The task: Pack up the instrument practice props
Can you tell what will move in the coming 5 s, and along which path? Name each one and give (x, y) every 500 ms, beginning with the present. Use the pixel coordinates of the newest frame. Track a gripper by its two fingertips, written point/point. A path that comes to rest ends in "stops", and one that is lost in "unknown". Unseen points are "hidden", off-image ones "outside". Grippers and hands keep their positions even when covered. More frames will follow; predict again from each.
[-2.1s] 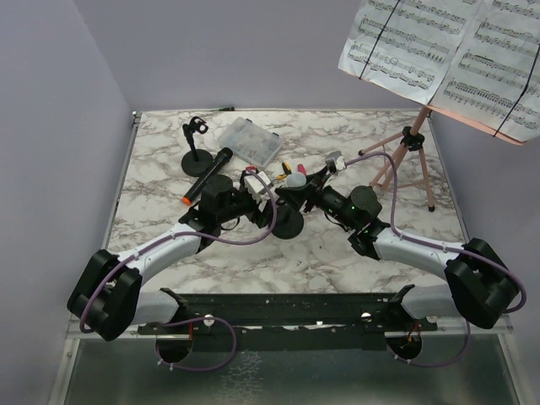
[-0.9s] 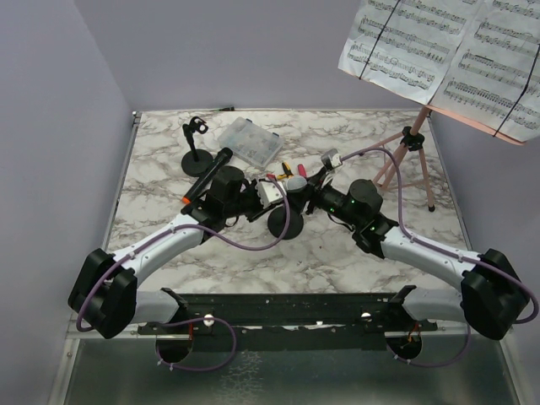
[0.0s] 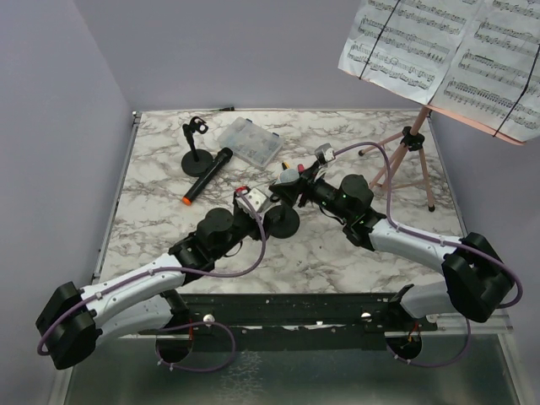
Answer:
white microphone: (282, 184) (282, 184) (282, 184) (276, 186) (273, 186) (269, 189) (261, 195) (262, 198) (265, 202) stops
black desktop microphone stand: (281, 212) (281, 212) (281, 210) (278, 208) (276, 208) (271, 210) (262, 214) stops
robot's left gripper: (263, 202)/(279, 215) (276, 205)/(294, 215) (277, 203)/(295, 210) (276, 192)/(290, 197) (283, 189)/(289, 192) (276, 194)/(282, 196) (264, 198)/(270, 201) (266, 202)/(272, 205) stops
robot's right gripper: (271, 186)/(279, 179) (271, 186)/(279, 179) (276, 189)/(285, 182) (281, 197)/(290, 190) (281, 196)/(290, 190) (279, 201)/(288, 195) (282, 199)/(297, 185) (275, 187)/(292, 173) (276, 207)/(287, 199) (277, 220)/(284, 214) (277, 222)/(284, 215)

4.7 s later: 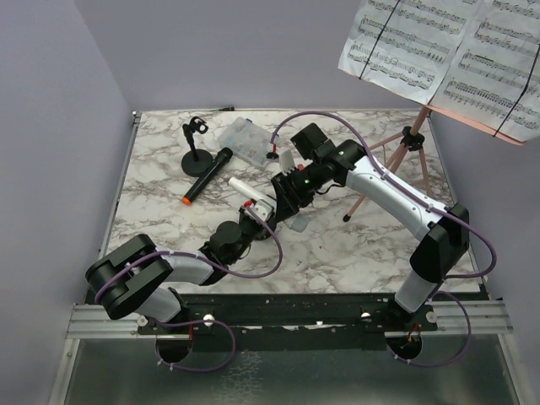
white microphone: (268, 203) (268, 202) (265, 200) (262, 197) (262, 193) (276, 202) (297, 229) (295, 229) (294, 228) (294, 229) (290, 224)
black desktop microphone stand: (260, 215) (260, 215) (258, 214) (256, 212) (252, 207) (246, 205) (221, 196) (200, 189) (183, 178) (171, 172) (164, 166)
robot's left gripper: (269, 204)/(274, 208) (267, 203)/(273, 207) (264, 201)/(269, 204) (258, 198)/(264, 200) (253, 192)/(259, 194) (248, 189)/(254, 190) (216, 183)/(223, 182) (198, 182)/(205, 181) (161, 149)/(167, 147) (158, 156)/(164, 154) (147, 157)/(156, 152)
robot's right gripper: (277, 220)/(284, 215) (276, 223)/(283, 216) (275, 221)/(279, 215) (272, 218)/(276, 211) (272, 213)/(275, 205) (286, 220)/(290, 212) (310, 246)/(314, 238) (308, 244)/(312, 237) (303, 241)/(308, 234) (304, 240)/(308, 232) (301, 234)/(305, 227)

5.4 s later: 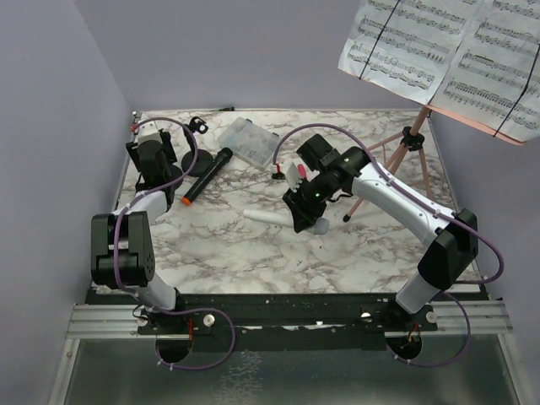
white microphone: (287, 220) (285, 219) (285, 219) (285, 219) (285, 219) (283, 218) (267, 209) (237, 193) (218, 184) (209, 181) (207, 179)
black microphone with orange end: (208, 175) (208, 175) (208, 175) (208, 175) (208, 175) (208, 175) (208, 175) (208, 175) (205, 175) (200, 172) (197, 171)
robot's left gripper: (141, 152)/(161, 145) (140, 139)/(172, 137) (188, 145)/(216, 161) (241, 178)/(255, 205) (269, 204)/(274, 229) (278, 220)/(278, 226) (263, 209)/(264, 217) (229, 200)/(234, 205) (207, 187)/(212, 191) (203, 184)/(208, 187) (197, 179)/(207, 186)
robot's right gripper: (297, 230)/(301, 223) (295, 229)/(299, 222) (294, 228)/(298, 221) (294, 227)/(298, 220) (294, 227)/(297, 220) (292, 228)/(296, 220) (288, 221)/(300, 203) (309, 186)/(336, 172) (312, 186)/(340, 173) (311, 183)/(340, 171) (309, 182)/(338, 169)

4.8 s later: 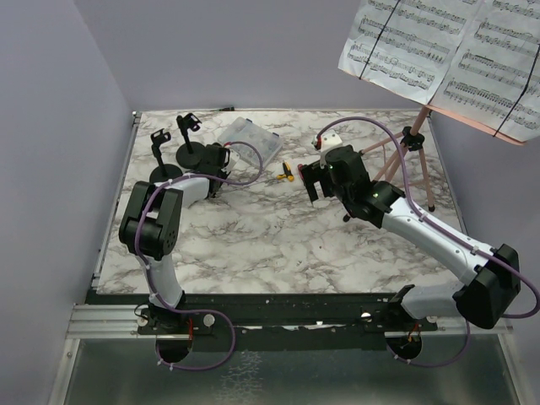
pink tripod music stand: (430, 108) (430, 108) (430, 108) (430, 108) (430, 108) (430, 108) (430, 108) (430, 108) (428, 107) (418, 105) (404, 101)
sheet music page: (407, 38) (407, 38) (407, 38) (407, 38) (407, 38) (407, 38) (407, 38) (407, 38) (400, 39) (388, 42) (370, 46)
sheet music page: (501, 69) (501, 69) (501, 69) (501, 69) (501, 69) (501, 69) (501, 69) (501, 69) (497, 66) (490, 58) (478, 49)
robot's left gripper: (199, 180)/(207, 186) (196, 177)/(208, 185) (191, 168)/(216, 180) (175, 164)/(207, 169) (191, 195)/(222, 200) (197, 194)/(228, 200) (198, 195)/(228, 200) stops
robot's right gripper: (310, 183)/(338, 170) (308, 181)/(337, 169) (306, 182)/(335, 170) (304, 177)/(334, 168) (309, 164)/(341, 157) (335, 169)/(367, 166) (376, 134)/(408, 139) (412, 116)/(441, 127) (411, 113)/(423, 117) (400, 113)/(406, 114) (381, 112)/(386, 112)

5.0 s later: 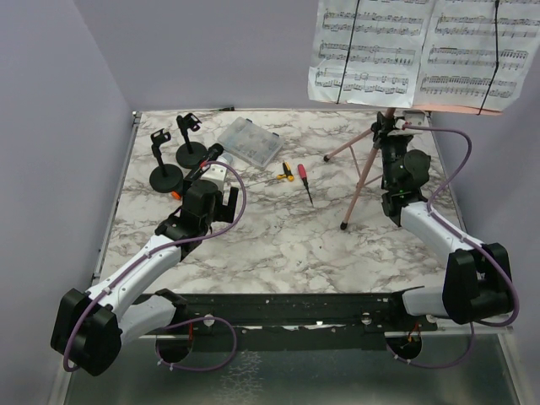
sheet music page: (370, 46) (365, 46) (367, 46) (368, 46) (368, 46) (368, 46) (368, 46) (368, 46) (368, 46) (364, 47) (359, 47)
robot's left gripper: (200, 197)/(230, 204) (200, 196)/(229, 203) (199, 194)/(229, 200) (203, 188)/(234, 194) (217, 158)/(248, 160) (240, 124)/(270, 127) (266, 60)/(294, 65) (301, 55)/(315, 59) (308, 53)/(316, 56) (314, 52)/(316, 52) (300, 47)/(300, 47)
robot's right gripper: (380, 112)/(386, 112) (374, 113)/(379, 112) (371, 125)/(389, 124) (372, 153)/(403, 151) (380, 174)/(411, 180) (392, 142)/(423, 140) (367, 92)/(388, 90) (348, 68)/(360, 67) (340, 62)/(347, 61) stops

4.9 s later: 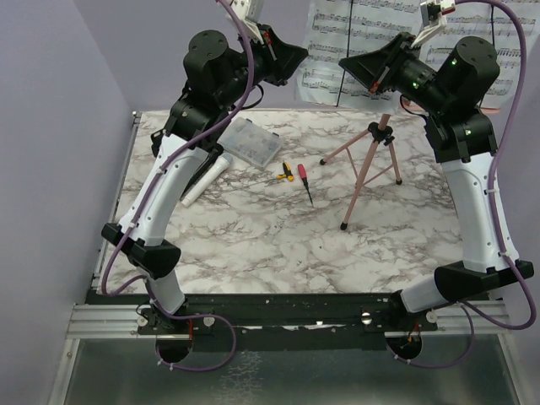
sheet music page: (360, 47) (354, 47) (349, 46) (344, 45) (297, 51) (250, 82) (222, 137) (206, 199) (217, 220) (233, 230) (239, 232)
robot's left gripper: (305, 49)/(305, 49) (286, 48)/(291, 49) (300, 48)/(311, 51) (298, 51)/(298, 51) (253, 60)/(253, 60) (210, 88)/(210, 88) (208, 155)/(208, 155) (191, 203)/(191, 203) (196, 229)/(196, 229) (218, 233)/(218, 233) (212, 240)/(212, 240)
robot's right gripper: (343, 60)/(343, 60) (344, 60)/(344, 60) (344, 60)/(344, 60) (347, 62)/(347, 62) (349, 62)/(349, 62) (348, 62)/(350, 62) (348, 81)/(370, 76) (369, 104)/(396, 95) (376, 124)/(403, 113) (381, 134)/(408, 124) (381, 137)/(409, 126)

